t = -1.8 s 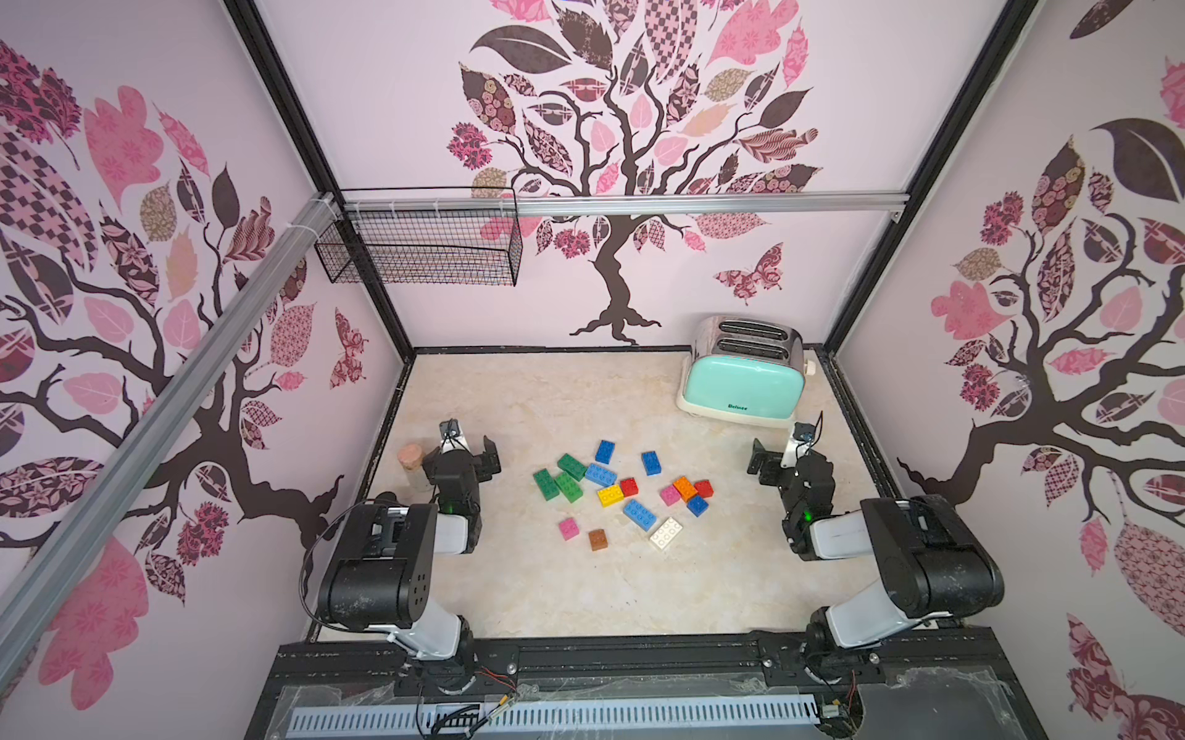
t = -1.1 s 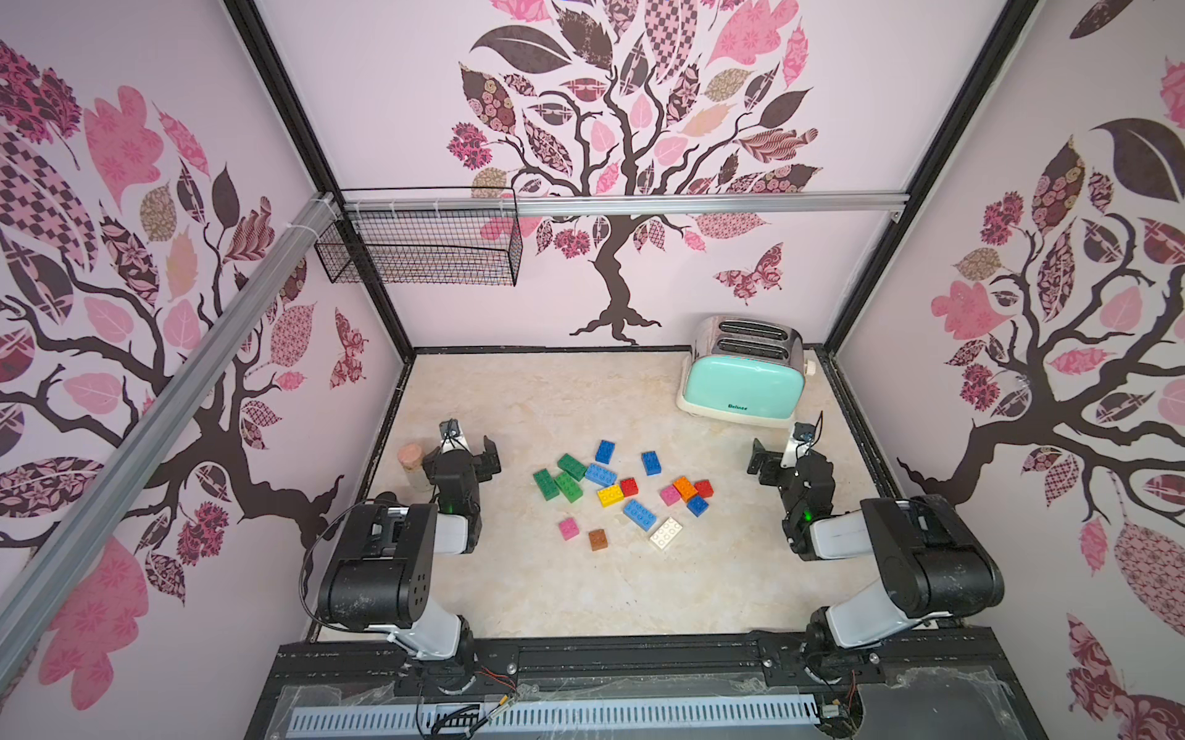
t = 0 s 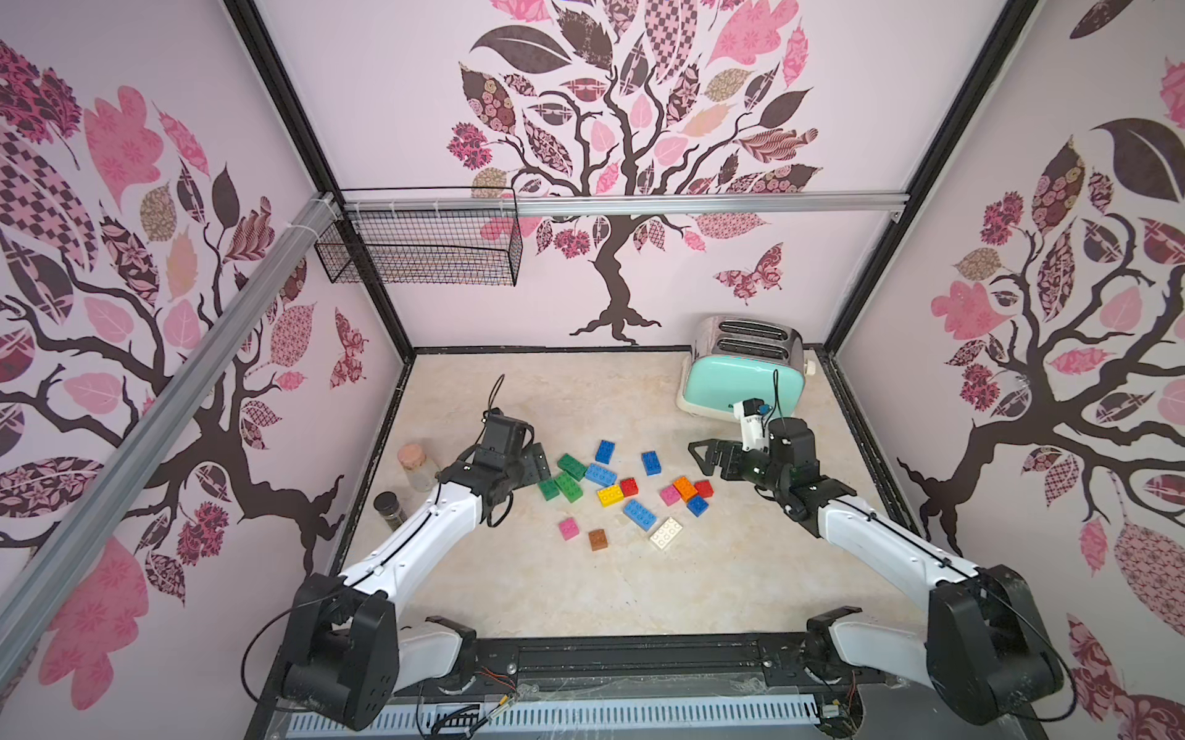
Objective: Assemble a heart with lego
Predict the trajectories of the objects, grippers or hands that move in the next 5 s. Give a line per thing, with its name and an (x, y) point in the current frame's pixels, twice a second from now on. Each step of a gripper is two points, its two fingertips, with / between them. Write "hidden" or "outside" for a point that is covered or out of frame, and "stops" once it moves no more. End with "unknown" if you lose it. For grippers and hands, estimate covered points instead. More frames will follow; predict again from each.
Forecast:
robot's left gripper: (501, 471)/(540, 459) (544, 534)/(582, 526) (556, 535)/(585, 528) (564, 530)/(579, 529) (555, 540)/(569, 540) (548, 535)/(577, 534) (506, 511)/(532, 497) stops
robot's right gripper: (690, 446)/(723, 445) (684, 458)/(717, 455) (683, 459)/(716, 454) (684, 459)/(716, 454) (683, 459)/(715, 454) (672, 468)/(705, 458) (603, 484)/(636, 461) (576, 491)/(601, 471) (565, 491)/(584, 476) (561, 493)/(571, 484) (582, 507)/(590, 494)

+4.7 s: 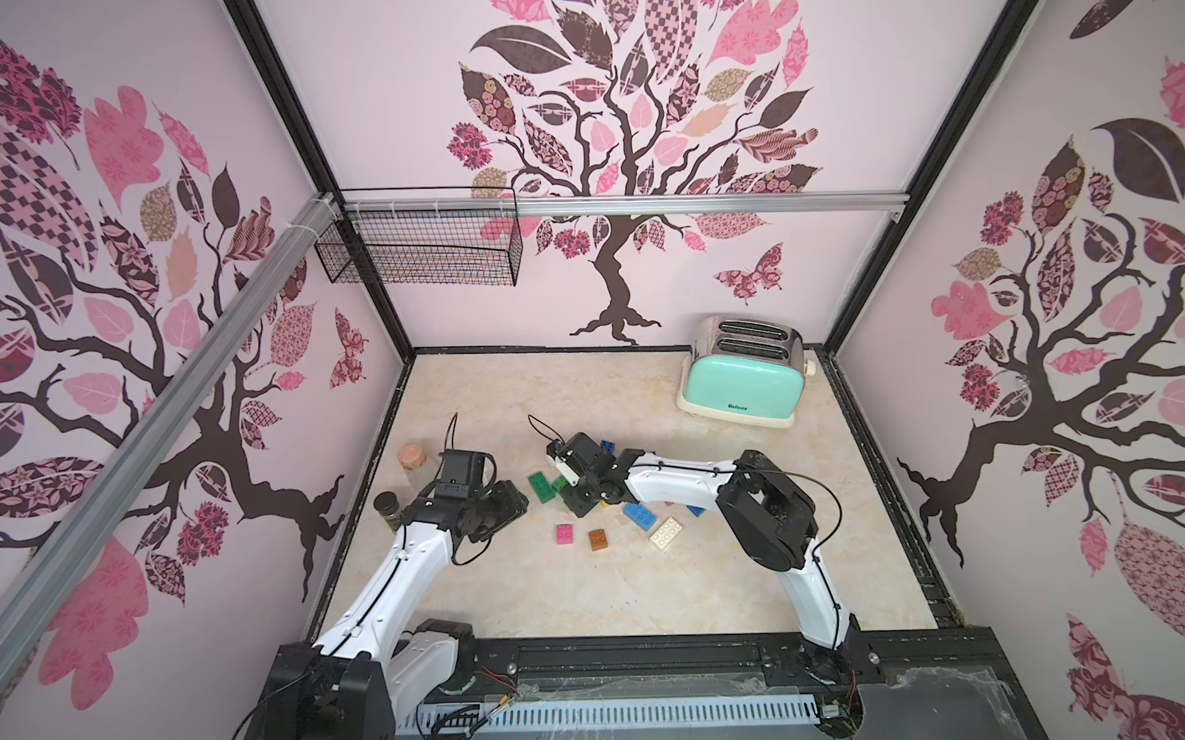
green lego brick: (567, 488) (583, 507) (581, 507) (580, 507) (579, 507) (578, 507) hidden hidden hidden hidden hidden
robot's right gripper: (564, 495)/(574, 485) (587, 515)/(593, 501) (584, 517)/(593, 496) (581, 516)/(588, 500) (578, 513)/(585, 495) (579, 513)/(584, 499) (574, 514)/(576, 499) (563, 540)/(562, 524) stops

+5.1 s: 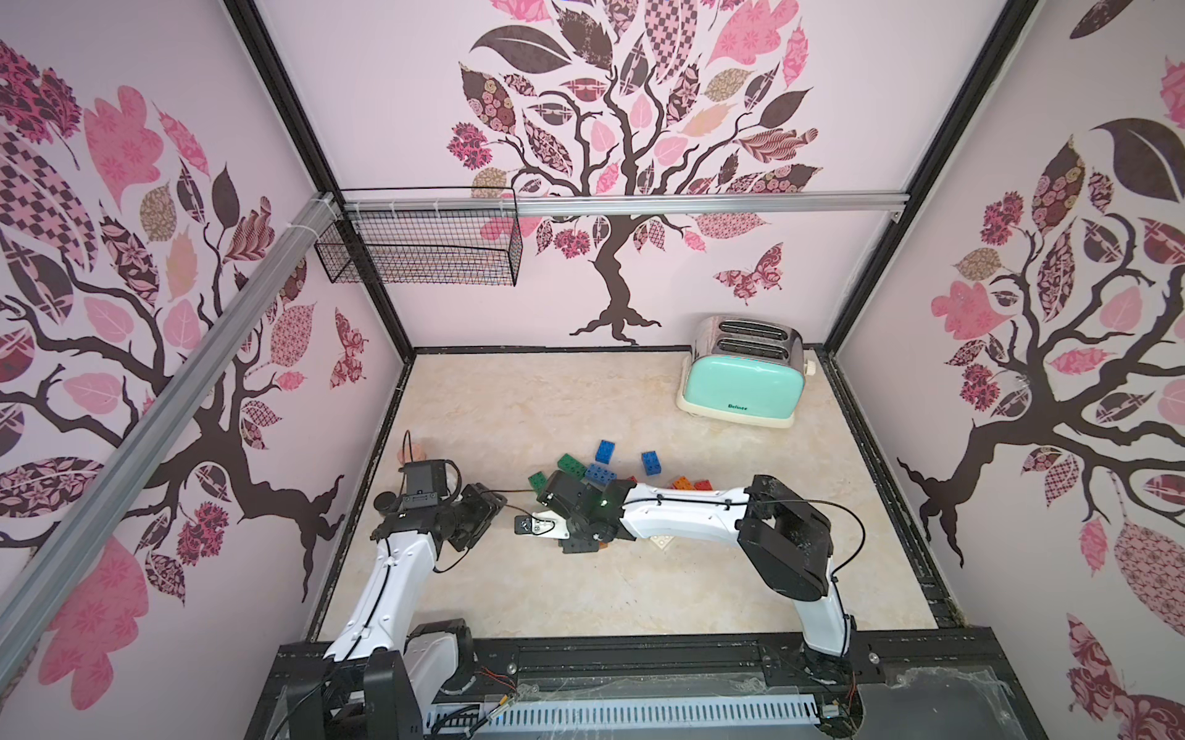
robot's right gripper: (563, 532)/(561, 516) (561, 532)/(560, 516) (559, 533)/(558, 517) (556, 531)/(555, 515) (556, 535)/(554, 519) (558, 535)/(558, 519) (563, 533)/(564, 517) (561, 533)/(564, 507) (589, 443)/(608, 426) (593, 446)/(616, 442) (585, 443)/(608, 439)

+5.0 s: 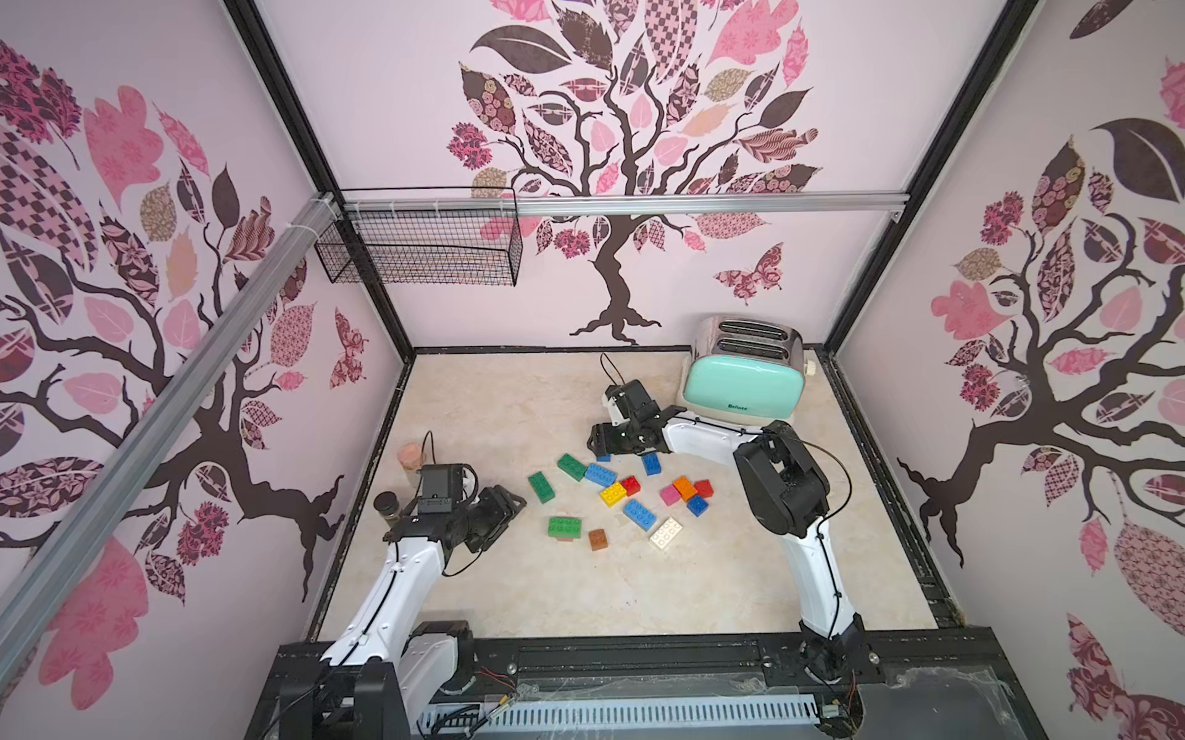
robot's left gripper: (507, 523)/(524, 502) (507, 523)/(524, 502) (507, 524)/(524, 503) (511, 526)/(529, 506) (523, 538)/(542, 521) (523, 539)/(543, 521) (524, 538)/(543, 521) (524, 538)/(543, 520) (525, 538)/(544, 520) (539, 536)/(555, 522) (540, 536)/(555, 523)
robot's right gripper: (584, 441)/(608, 437) (582, 450)/(599, 442) (592, 447)/(603, 440) (601, 480)/(610, 468) (631, 543)/(640, 531) (629, 565)/(638, 549) (637, 573)/(649, 554) (634, 568)/(643, 552) (635, 567)/(642, 553) (598, 535)/(603, 519) (574, 525)/(576, 509)

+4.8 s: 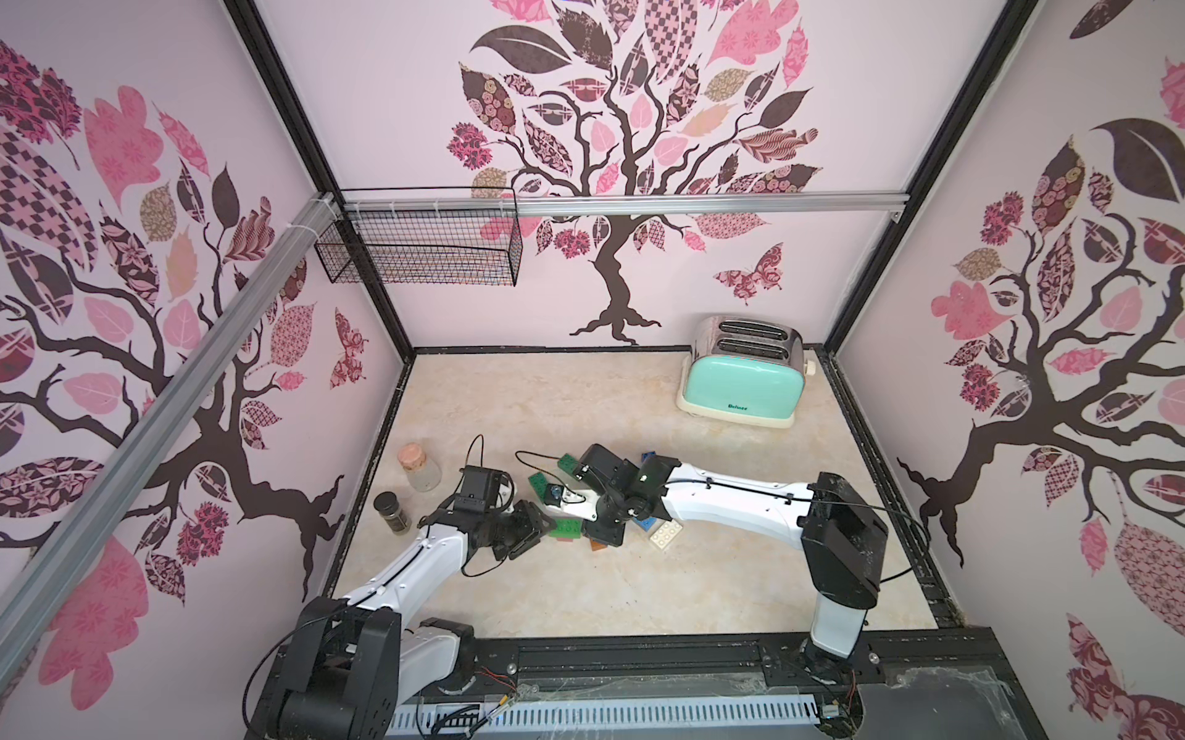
robot's left gripper: (539, 539)/(555, 525) (539, 534)/(555, 521) (533, 530)/(547, 517) (533, 537)/(548, 523) (534, 532)/(549, 518) (524, 524)/(535, 511) (543, 526)/(551, 518) (547, 528)/(554, 522) (540, 526)/(550, 517) (544, 539)/(556, 525) (553, 545)/(564, 531)
robot's right gripper: (584, 531)/(587, 515) (569, 515)/(571, 500) (560, 512)/(563, 496) (561, 523)/(563, 508) (566, 521)/(570, 506) (566, 557)/(571, 542) (563, 566)/(568, 552) (577, 558)/(582, 544) (586, 546)/(587, 530) (584, 530)/(581, 514) (577, 529)/(573, 514)

